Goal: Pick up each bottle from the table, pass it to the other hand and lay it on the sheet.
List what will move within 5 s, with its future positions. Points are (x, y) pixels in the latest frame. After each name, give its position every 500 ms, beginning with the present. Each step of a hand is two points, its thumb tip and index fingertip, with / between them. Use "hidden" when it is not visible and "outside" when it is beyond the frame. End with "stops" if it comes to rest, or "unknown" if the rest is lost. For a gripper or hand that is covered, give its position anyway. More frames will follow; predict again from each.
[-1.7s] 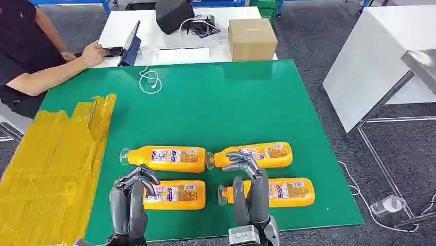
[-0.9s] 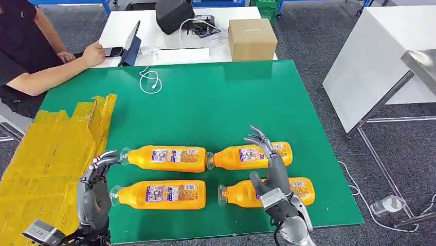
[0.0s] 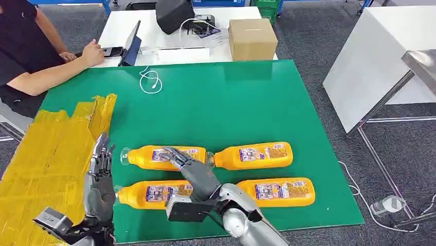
orange detergent bottle: (161, 195) (161, 194) (161, 193) (159, 194) (157, 198) (156, 194) (154, 177) (149, 173) (143, 173) (117, 188) (104, 196)
left robot hand: (97, 192)/(105, 135) (96, 192)/(105, 136) (96, 192)/(106, 137) (86, 189)/(92, 137) (48, 189)/(41, 139) (32, 193)/(24, 145) (38, 195)/(24, 161) (72, 202)/(65, 167) (113, 211)/(114, 170) (114, 212)/(115, 168) (116, 207)/(120, 173)
right robot hand: (174, 197)/(160, 155) (171, 206)/(159, 167) (168, 214)/(158, 180) (165, 212)/(156, 183) (164, 213)/(155, 186) (164, 212)/(157, 183) (164, 210)/(165, 166) (162, 210)/(164, 163) (159, 209)/(160, 162) (141, 219)/(134, 174) (132, 225)/(123, 180)

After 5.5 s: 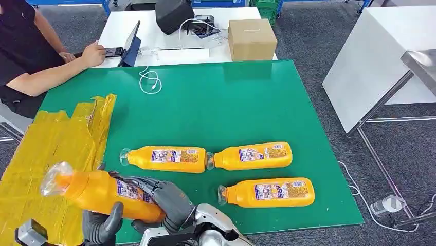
orange detergent bottle: (106, 195) (79, 173) (83, 189) (99, 187) (94, 186) (95, 183) (82, 184) hidden hidden hidden (110, 48)
orange detergent bottle: (166, 158) (166, 158) (166, 158) (166, 158) (166, 158) (174, 155) (174, 165) (171, 158) (166, 142) (171, 131) (175, 120)
orange detergent bottle: (251, 156) (251, 156) (251, 156) (251, 156) (251, 156) (256, 157) (260, 157) (262, 158) stops
left robot hand: (119, 204)/(117, 173) (99, 182)/(67, 154) (101, 197)/(96, 162) (109, 203)/(119, 165) (110, 206)/(111, 166) (91, 191)/(113, 154) (92, 182)/(118, 145) (79, 181)/(107, 140) (59, 184)/(89, 139) (49, 186)/(81, 140) (40, 188)/(72, 140)
right robot hand: (133, 224)/(124, 179) (168, 196)/(168, 145) (184, 165)/(181, 121) (177, 162)/(174, 120) (172, 175)/(164, 137) (170, 173)/(177, 147) (182, 179)/(188, 153) (186, 175)/(190, 147) (186, 164)/(188, 135) (189, 156)/(192, 127) (193, 148)/(196, 119)
human hand (person's right) on the left: (97, 41)/(106, 50) (97, 42)/(108, 51) (96, 40)/(106, 50) (95, 39)/(109, 48) (71, 37)/(91, 42) (52, 122)/(60, 134) (54, 153)/(47, 173) outside outside outside (106, 60)/(119, 73)
human hand (person's left) on the right: (66, 60)/(76, 59) (66, 60)/(76, 59) (66, 60)/(75, 58) (67, 61)/(76, 60) outside (72, 66)/(80, 67) (69, 67)/(79, 69) (68, 66)/(78, 68) (69, 65)/(78, 66) (68, 63)/(77, 63) (67, 60)/(77, 60)

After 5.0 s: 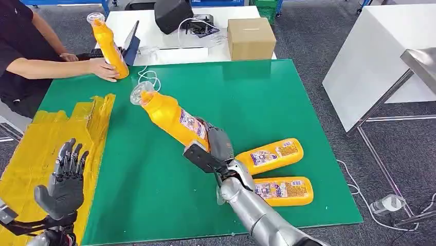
orange detergent bottle: (175, 120) (147, 137) (119, 154) (104, 171) (95, 186) (94, 192) (95, 192) (102, 185) (96, 187) (79, 196) (72, 200)
left robot hand: (40, 188)/(72, 140) (70, 196)/(92, 153) (100, 205)/(112, 165) (110, 207)/(115, 157) (116, 208)/(120, 156) (116, 209)/(127, 164) (119, 209)/(130, 167) (118, 206)/(113, 163) (109, 206)/(99, 166) (95, 210)/(93, 176) (89, 212)/(85, 178)
right robot hand: (193, 148)/(196, 119) (172, 164)/(172, 128) (151, 179)/(148, 137) (142, 194)/(134, 151) (135, 206)/(124, 163) (133, 211)/(123, 168) (133, 211)/(124, 168) (134, 208)/(133, 157) (157, 204)/(156, 149) (194, 201)/(187, 149) (221, 202)/(211, 153)
human hand (person's right) on the left: (106, 60)/(119, 73) (100, 53)/(109, 60) (94, 46)/(99, 48) (102, 56)/(111, 64) (106, 61)/(119, 73) (104, 60)/(121, 72) (104, 60)/(121, 72) (102, 56)/(117, 70) (98, 51)/(113, 68) (94, 47)/(110, 64) (56, 81)/(67, 99)

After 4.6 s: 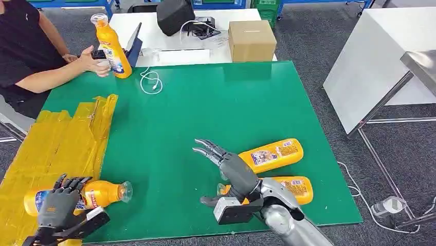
orange detergent bottle: (75, 198) (71, 201) (67, 203) (68, 217) (66, 227) (58, 223) hidden hidden hidden (66, 56) (78, 54)
orange detergent bottle: (268, 193) (267, 192) (266, 192) (269, 193) (270, 194) (271, 193) (271, 192) (250, 180) (224, 165) (179, 153) (116, 159)
left robot hand: (92, 211)/(91, 178) (89, 212)/(84, 178) (85, 214)/(76, 177) (62, 209)/(53, 171) (45, 205)/(36, 165) (50, 201)/(44, 161) (56, 194)/(56, 151) (67, 197)/(74, 151) (80, 201)/(94, 154) (96, 201)/(109, 154) (115, 195)/(117, 150)
right robot hand: (201, 200)/(193, 149) (226, 203)/(216, 154) (251, 206)/(239, 160) (270, 214)/(258, 173) (285, 220)/(274, 183) (284, 213)/(278, 176) (289, 207)/(285, 177) (267, 200)/(266, 167) (239, 192)/(241, 153) (201, 184)/(202, 142) (155, 188)/(153, 147)
human hand (person's right) on the left: (93, 47)/(109, 64) (47, 90)/(57, 108) (2, 133)/(5, 152) (26, 170)/(12, 188) (43, 200)/(17, 218) (32, 198)/(13, 213) (7, 176)/(6, 183) (25, 136)/(30, 142) (53, 92)/(61, 99) (69, 65)/(80, 72) (71, 65)/(85, 73)

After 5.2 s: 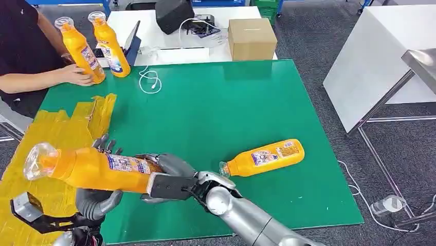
orange detergent bottle: (82, 53) (89, 50) stops
orange detergent bottle: (97, 170) (94, 174) (96, 178) (100, 178) (85, 195) (82, 195) (85, 188) (85, 188) (85, 188) (73, 184) (15, 170)
left robot hand: (119, 192)/(121, 149) (121, 192)/(126, 157) (124, 192)/(124, 161) (113, 193)/(102, 162) (102, 208)/(95, 176) (98, 209)/(84, 173) (94, 206)/(75, 172) (88, 198)/(67, 163) (88, 192)/(67, 156) (92, 188)/(72, 150) (97, 183)/(78, 146)
right robot hand: (142, 198)/(138, 156) (137, 204)/(133, 164) (136, 205)/(133, 166) (161, 192)/(160, 142) (191, 181)/(187, 131) (221, 180)/(211, 136) (255, 177)/(246, 140) (263, 174)/(257, 140) (268, 171)/(265, 141) (274, 172)/(273, 144) (278, 173)/(277, 146)
human hand (person's right) on the left: (75, 65)/(89, 76) (93, 66)/(107, 74) (67, 40)/(75, 48) (79, 49)/(87, 56) (85, 53)/(92, 60) (86, 54)/(93, 60) (82, 54)/(89, 61) (72, 61)/(76, 69) (68, 122)/(53, 142) (55, 162)/(40, 189) outside
human hand (person's left) on the right: (65, 57)/(74, 60) (67, 63)/(76, 62) (68, 64)/(78, 64) (66, 61)/(75, 60) (66, 61)/(75, 59) (67, 61)/(76, 60) (66, 61)/(76, 60) (68, 63)/(78, 64) stops

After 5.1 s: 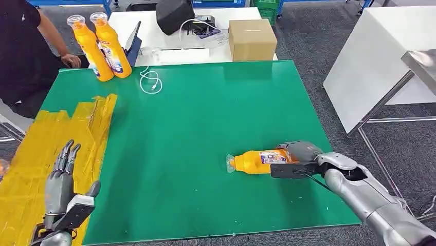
orange detergent bottle: (1, 167) (15, 73) (70, 51) stops
orange detergent bottle: (269, 161) (218, 160) (209, 141) (160, 149) (119, 173) (112, 179) (126, 179) (139, 176) (121, 164) (89, 181) (85, 187)
left robot hand: (98, 182)/(79, 145) (72, 197)/(91, 158) (90, 195)/(101, 153) (125, 193)/(120, 144) (138, 192)/(126, 141) (136, 192)/(132, 151) (149, 192)/(143, 156) (160, 188)/(149, 156) (131, 178)/(121, 145) (106, 190)/(109, 159) (102, 196)/(106, 166)
right robot hand: (278, 173)/(277, 146) (233, 181)/(234, 148) (215, 168)/(224, 131) (177, 176)/(182, 137) (147, 196)/(146, 157) (139, 205)/(136, 165) (151, 211)/(149, 167) (174, 213)/(177, 162) (211, 190)/(228, 135) (222, 181)/(239, 127) (217, 176)/(232, 120)
human hand (person's right) on the left: outside (12, 83)/(29, 92) (73, 57)/(84, 66) (73, 47)/(81, 54) outside outside outside outside outside outside outside

